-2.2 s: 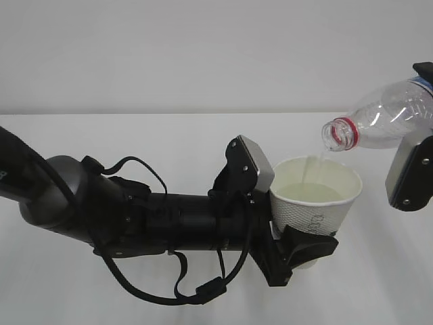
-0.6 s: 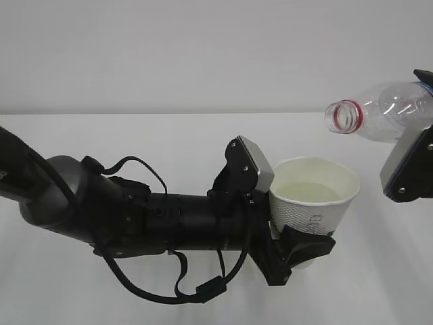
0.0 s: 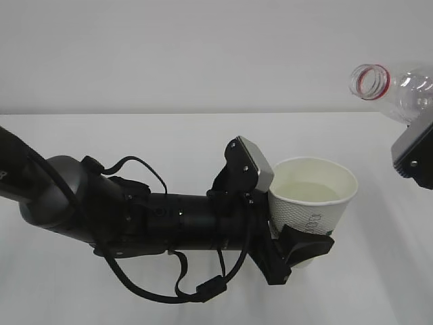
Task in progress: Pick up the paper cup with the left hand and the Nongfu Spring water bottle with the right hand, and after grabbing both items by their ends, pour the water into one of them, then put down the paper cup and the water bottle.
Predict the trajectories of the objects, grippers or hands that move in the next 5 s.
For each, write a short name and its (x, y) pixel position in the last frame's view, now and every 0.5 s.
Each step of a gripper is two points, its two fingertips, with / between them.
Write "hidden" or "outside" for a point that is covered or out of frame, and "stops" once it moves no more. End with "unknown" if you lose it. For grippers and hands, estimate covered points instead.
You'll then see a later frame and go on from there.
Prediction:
white paper cup: (311, 207) (309, 202) (309, 202) (309, 202) (309, 202) (308, 201) (306, 197) stops
clear water bottle with red label: (421, 100) (428, 91) (432, 90) (431, 114) (425, 127) (412, 131) (404, 140) (394, 147) (384, 148) (373, 150) (367, 151)
robot's left gripper: (317, 221)/(338, 251) (316, 217)/(337, 246) (316, 217)/(337, 246) (316, 217)/(337, 246) (315, 217)/(337, 246) (315, 217)/(337, 245) (313, 211)/(335, 237) stops
robot's right gripper: (410, 106)/outside (421, 105)/outside (420, 103)/outside (421, 95)/outside (415, 97)/outside (384, 122)/(422, 120) (370, 147)/(406, 145) (364, 160)/(399, 159) (353, 156)/(386, 155) (343, 152)/(375, 151) (341, 156)/(372, 154)

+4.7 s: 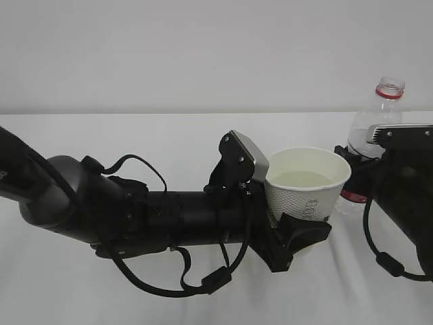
white paper cup: (305, 196) (305, 196) (305, 196) (303, 191) (302, 189) (297, 183) (287, 173) (261, 158) (233, 142) (207, 135) (178, 135)
robot's left gripper: (313, 211)/(335, 237) (313, 211)/(335, 237) (313, 211)/(335, 237) (310, 205)/(334, 230) (309, 205)/(333, 229) (303, 198)/(328, 220) (290, 186)/(316, 206) (264, 170)/(287, 185) (238, 155)/(258, 166) (216, 146)/(236, 155) (187, 151)/(206, 159)
robot's right gripper: (341, 155)/(372, 154) (337, 156)/(373, 154) (334, 154)/(375, 152) (335, 150)/(376, 148) (344, 160)/(386, 157) (352, 166)/(397, 162) (359, 166)/(405, 161) (368, 167)/(414, 161) (365, 174)/(409, 166) stops

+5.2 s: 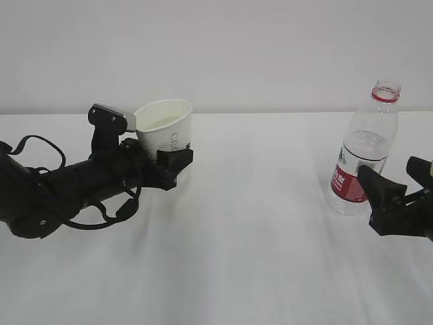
white paper cup: (165, 136) (146, 133) (122, 136) (95, 134) (76, 132) (68, 144) (61, 156) (61, 159) stops
robot's left gripper: (179, 149)/(197, 157) (159, 144)/(178, 152) (142, 139)/(161, 145) (109, 145)/(129, 148) (95, 140)/(116, 143) (79, 155)/(102, 157) (68, 167)/(92, 168) (70, 163)/(94, 164) (70, 170)/(93, 170) (74, 168)/(96, 168) (71, 167)/(96, 166)
robot's right gripper: (365, 175)/(408, 167) (365, 175)/(408, 168) (365, 175)/(408, 168) (365, 175)/(408, 168) (366, 175)/(408, 168) (366, 175)/(409, 168) (366, 175)/(409, 168) (366, 175)/(408, 168) (365, 177)/(408, 170) (362, 187)/(403, 180) (359, 188)/(400, 180)

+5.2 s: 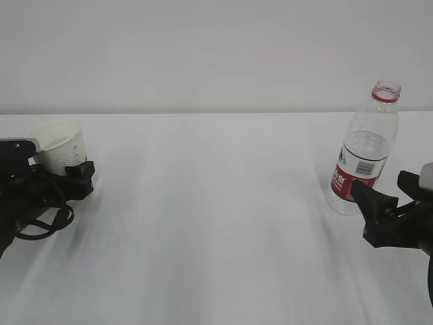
robot's left gripper: (69, 167)/(97, 166) (65, 167)/(100, 166) (62, 176)/(97, 175) (66, 175)/(101, 173) (57, 183)/(94, 181) (58, 195)/(95, 194) (52, 202)/(87, 202) (65, 187)/(97, 190) (65, 158)/(95, 162) (48, 133)/(79, 136) (18, 101)/(51, 100)
robot's right gripper: (358, 188)/(399, 180) (356, 189)/(397, 180) (355, 189)/(396, 181) (355, 189)/(396, 181) (355, 189)/(396, 181) (355, 189)/(396, 181) (351, 191)/(390, 181) (362, 170)/(404, 162) (374, 153)/(418, 147) (365, 98)/(409, 93) (379, 70)/(425, 65)

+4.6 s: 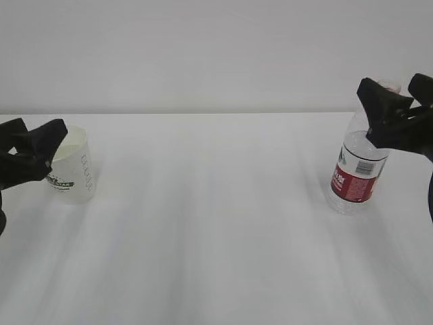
robot's left gripper: (35, 122)/(67, 122) (10, 93)/(44, 92) outside/(15, 67) outside outside outside outside outside stops
robot's right gripper: (367, 86)/(412, 81) (397, 54)/outside outside outside outside outside outside outside stops

